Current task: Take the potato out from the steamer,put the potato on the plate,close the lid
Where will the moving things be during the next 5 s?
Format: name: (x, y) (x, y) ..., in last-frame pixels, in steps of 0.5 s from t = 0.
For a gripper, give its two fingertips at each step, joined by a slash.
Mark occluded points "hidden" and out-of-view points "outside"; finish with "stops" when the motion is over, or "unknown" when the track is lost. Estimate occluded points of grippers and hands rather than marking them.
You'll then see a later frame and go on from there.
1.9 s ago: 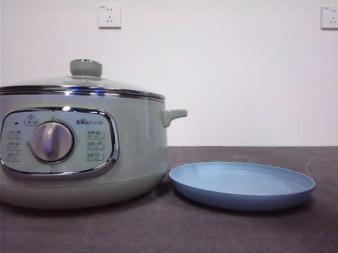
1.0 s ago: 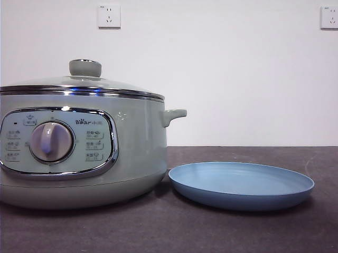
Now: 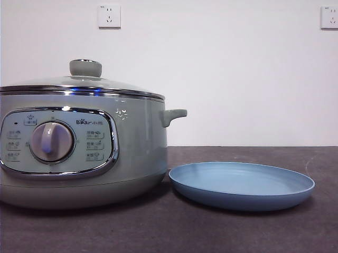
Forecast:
glass steamer lid with knob: (83, 84) (83, 84) (83, 84) (83, 84) (83, 84) (83, 84) (83, 84) (83, 84) (83, 75) hidden hidden
left gripper: outside outside outside (81, 31)/(109, 24) (72, 57)/(105, 52) (66, 61)/(102, 55) (68, 76)/(106, 74) (74, 77)/(101, 76) (77, 61)/(102, 63) outside outside

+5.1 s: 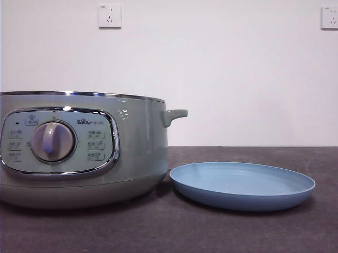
orange-brown potato: hidden hidden hidden hidden hidden (88, 90) hidden hidden (275, 90) (256, 163) (258, 171)
right gripper: outside outside outside (52, 10)/(97, 46) (31, 84)/(83, 95) (60, 106)/(99, 108) outside outside (262, 95)/(297, 85) (244, 166)/(275, 160) (238, 169)/(272, 166)

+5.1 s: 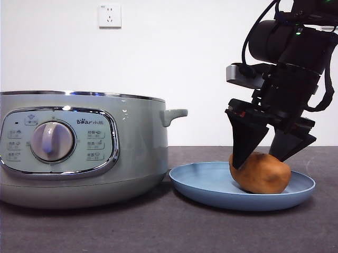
glass steamer lid with knob: hidden hidden (84, 20) (81, 72) (82, 77) (83, 83) stops
left gripper: outside outside outside (73, 57)/(99, 58) (76, 65)/(102, 66) (77, 74)/(102, 74) (76, 77)/(102, 76) (75, 77)/(105, 75) (76, 59)/(113, 55) (82, 35)/(118, 28) outside
right gripper: (236, 168)/(271, 167) (234, 66)/(273, 77) outside outside outside outside outside outside outside outside outside

